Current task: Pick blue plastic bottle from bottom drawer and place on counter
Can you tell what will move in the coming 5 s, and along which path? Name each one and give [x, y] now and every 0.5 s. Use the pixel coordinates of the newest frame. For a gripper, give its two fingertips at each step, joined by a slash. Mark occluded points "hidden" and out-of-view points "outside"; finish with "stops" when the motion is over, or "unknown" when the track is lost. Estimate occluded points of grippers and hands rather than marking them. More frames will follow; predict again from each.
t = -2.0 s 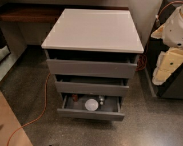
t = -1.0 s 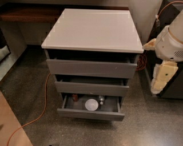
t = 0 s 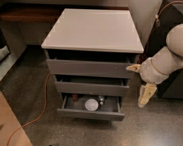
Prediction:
robot gripper: [127, 68]/[141, 106] [123, 72]/[135, 107] [122, 75]/[133, 109] [120, 80]/[129, 110] [117, 84]/[125, 112] [114, 89]/[122, 115] [113, 94]/[121, 117] [111, 95]/[118, 118] [111, 95]/[117, 119] [110, 96]/[114, 119] [108, 97]/[111, 120]

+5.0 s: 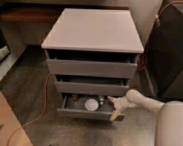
robot gripper: [108, 97]/[111, 120] [106, 99]/[109, 121] [105, 101]/[108, 122] [105, 104]/[107, 123] [105, 107]/[106, 123] [104, 110]/[105, 119] [104, 112]/[104, 117] stops

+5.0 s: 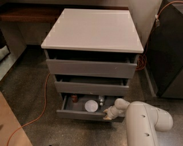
gray drawer: [91, 106] [91, 108] [91, 109] [91, 111] [91, 113] stops
blue-labelled plastic bottle: [102, 97] [102, 98] [102, 99] [102, 102] [102, 105] stops
red soda can: [74, 98] [74, 99] [74, 100] [74, 103] [73, 106] stops
white bowl: [91, 106] [91, 108] [91, 109] [91, 112] [91, 116] [91, 117] stops
robot gripper: [104, 112]/[104, 118] [104, 114]/[104, 121] [104, 115]/[105, 126] [106, 116]/[107, 134] [108, 118]/[110, 141] [108, 120]/[109, 143] [106, 117]/[107, 140] [104, 118]/[105, 132] [105, 118]/[105, 125] [105, 119]/[105, 121] [105, 120]/[105, 121]

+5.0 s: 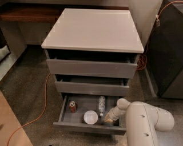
gray drawer: [90, 114] [90, 115] [90, 116] [90, 118] [90, 120] stops
blue-labelled plastic bottle: [102, 106] [102, 107] [102, 109] [102, 111] [102, 113] stops
red soda can: [73, 107] [72, 108] [72, 110] [72, 112] [71, 115] [71, 116] stops
white bowl: [91, 117] [91, 119] [90, 121] [90, 123] [90, 127] [90, 128] stops
robot gripper: [105, 120]/[105, 121] [105, 123]/[105, 125] [105, 126]/[106, 128] [105, 130]/[106, 131] [106, 133]/[107, 135] [107, 134]/[108, 136] [107, 131]/[108, 133] [106, 124]/[109, 131] [100, 119]/[111, 131] [96, 116]/[112, 129] [96, 116]/[112, 128]

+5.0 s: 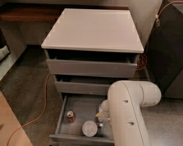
blue-labelled plastic bottle: [102, 115] [102, 115] [102, 115] [102, 115] [102, 115] [101, 115] [100, 114] [101, 114] [102, 114] [100, 117] [98, 120]
robot gripper: [96, 116]/[112, 128] [95, 115]/[113, 126] [93, 113]/[112, 123] [92, 112]/[111, 121] [91, 112]/[110, 119] [94, 113]/[106, 117] [96, 114]/[104, 116] [96, 114]/[105, 117] [97, 115]/[106, 118] [95, 118]/[104, 120] [93, 121]/[103, 123]

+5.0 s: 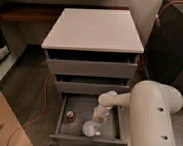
blue-labelled plastic bottle: [98, 120] [97, 122] [95, 122] [95, 122] [95, 118] [94, 111] [91, 104] [90, 100] [91, 96] [91, 91] [91, 88]
robot gripper: [93, 121]/[103, 123] [92, 123]/[103, 124] [91, 124]/[102, 123] [91, 125]/[102, 124] [91, 120]/[102, 120] [90, 114]/[101, 113] [88, 107]/[99, 106] [87, 103]/[98, 102] [87, 99]/[98, 98] [87, 95]/[99, 93] [87, 92]/[99, 90]

